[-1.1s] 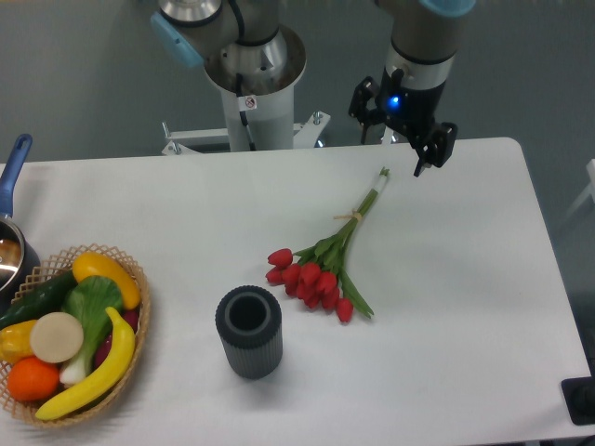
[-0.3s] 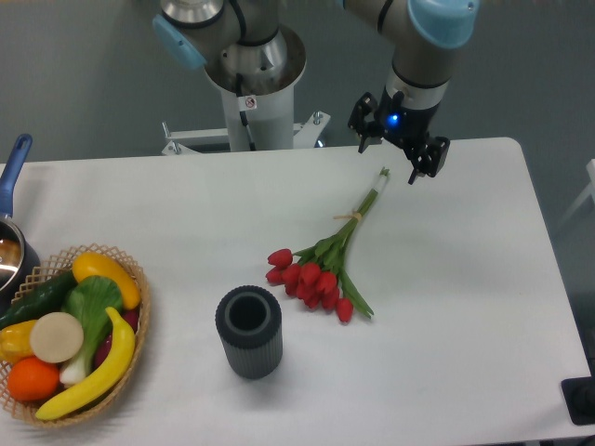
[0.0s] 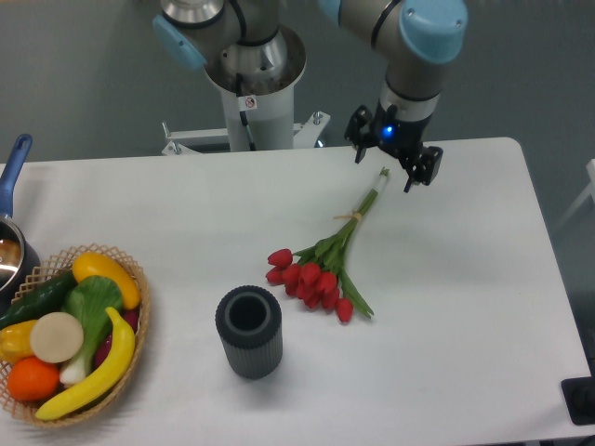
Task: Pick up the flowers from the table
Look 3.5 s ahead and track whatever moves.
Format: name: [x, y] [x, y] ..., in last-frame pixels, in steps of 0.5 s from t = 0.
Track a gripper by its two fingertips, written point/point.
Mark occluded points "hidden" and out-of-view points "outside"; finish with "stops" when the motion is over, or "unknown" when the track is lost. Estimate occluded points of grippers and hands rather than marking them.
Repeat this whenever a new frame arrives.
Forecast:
red tulip bouquet: [329, 255] [329, 255] [329, 255] [329, 255] [331, 256] [338, 259] [353, 258] [377, 247]
gripper: [407, 186]/[361, 160] [385, 205]/[343, 181] [374, 229]/[332, 207] [365, 257]/[325, 233] [361, 260]/[321, 236] [343, 254]/[337, 251] [355, 248]/[352, 246] [378, 232]/[377, 231]

